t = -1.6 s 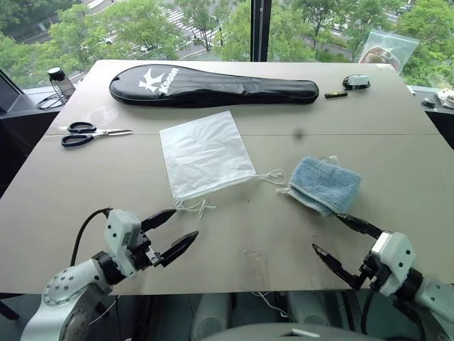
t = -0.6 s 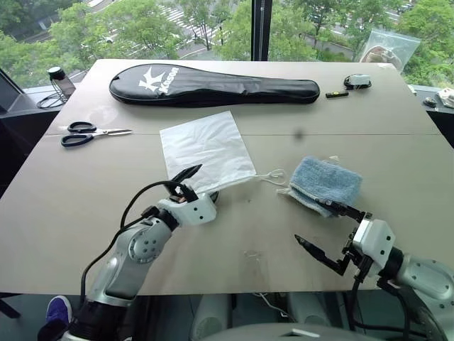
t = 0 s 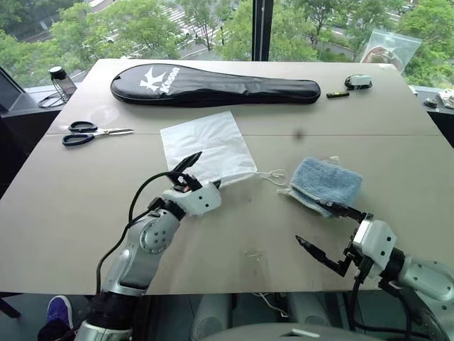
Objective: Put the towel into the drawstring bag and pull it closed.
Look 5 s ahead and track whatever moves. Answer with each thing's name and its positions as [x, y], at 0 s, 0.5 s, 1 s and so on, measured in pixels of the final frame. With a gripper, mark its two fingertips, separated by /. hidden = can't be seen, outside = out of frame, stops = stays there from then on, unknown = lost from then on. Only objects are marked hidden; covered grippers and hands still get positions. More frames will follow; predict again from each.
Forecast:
white drawstring bag: [208, 153] [210, 150] [214, 147] [224, 145] [230, 145] [238, 150] [234, 152] [229, 147] [232, 131] [241, 114] [237, 107]
blue towel: [324, 185] [324, 185] [322, 183] [315, 179] [298, 182] [271, 185] [254, 182] [254, 168] [255, 150] [266, 138] [265, 138]
left gripper: [202, 151]/[221, 180] [215, 155]/[224, 169] [228, 157]/[228, 158] [237, 150]/[238, 151] [243, 151]/[243, 152] [250, 162]/[250, 164] [252, 168]/[253, 170] [257, 170]/[258, 172] [259, 167]/[260, 169] [276, 146]/[277, 148] [275, 141]/[275, 143]
right gripper: [295, 235]/[316, 201] [312, 212]/[337, 191] [325, 191]/[349, 182] [318, 181]/[325, 176] [304, 185]/[308, 180] [272, 181]/[276, 173] [254, 176]/[257, 167] [251, 166]/[254, 160] [257, 149]/[260, 145] [267, 136]/[270, 133] [267, 136]/[271, 133]

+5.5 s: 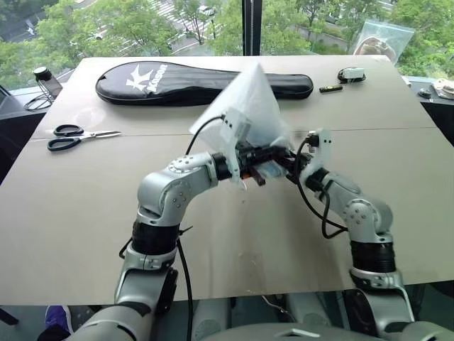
white drawstring bag: [243, 118] [254, 89] [262, 92] [247, 122] [233, 160] [236, 160] [231, 148] [225, 130] [232, 145] stops
blue towel: [264, 148] [273, 119] [277, 117] [267, 141] [255, 171] [256, 174] [249, 163] [239, 143] [245, 152] stops
left gripper: [286, 148]/[287, 150] [272, 146]/[273, 148] [283, 150]/[284, 152] [283, 157]/[284, 159] [272, 162]/[273, 163] [265, 161]/[265, 163] [265, 162]/[266, 164] [264, 160]/[265, 162] [255, 147]/[256, 148] [247, 142]/[248, 143] [241, 139]/[242, 141]
right gripper: [263, 148]/[267, 143] [276, 119]/[281, 116] [283, 117]/[288, 114] [269, 147]/[276, 137] [253, 183]/[264, 163] [263, 180]/[278, 168] [256, 178]/[271, 165] [250, 158]/[259, 151] [261, 161]/[277, 153] [276, 158]/[294, 145] [284, 147]/[290, 141]

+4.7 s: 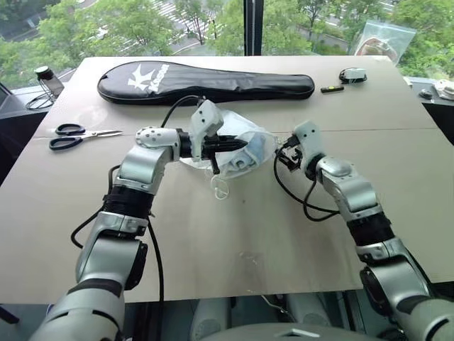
white drawstring bag: [232, 145] [233, 143] [240, 137] [242, 137] [245, 138] [247, 140] [248, 139] [242, 111] [241, 115] [247, 114] [251, 136]
blue towel: [243, 150] [245, 151] [245, 147] [248, 146] [254, 147] [257, 149] [258, 147] [246, 115] [240, 131] [245, 130] [252, 145]
left gripper: [248, 142]/[248, 143] [236, 136]/[238, 139] [233, 115]/[241, 130] [201, 139]/[214, 150] [197, 151]/[211, 162] [205, 152]/[219, 164] [194, 143]/[201, 151] [144, 80]/[146, 83] [130, 61]/[132, 63] [125, 64]/[127, 66] [153, 98]/[156, 100]
right gripper: [275, 151]/[287, 140] [290, 145]/[292, 142] [284, 147]/[287, 143] [294, 139]/[296, 136] [307, 133]/[309, 130] [313, 130]/[315, 127] [315, 126]/[317, 123] [325, 71]/[327, 67] [362, 49]/[364, 46] [407, 38]/[409, 36] [378, 90]/[383, 85]

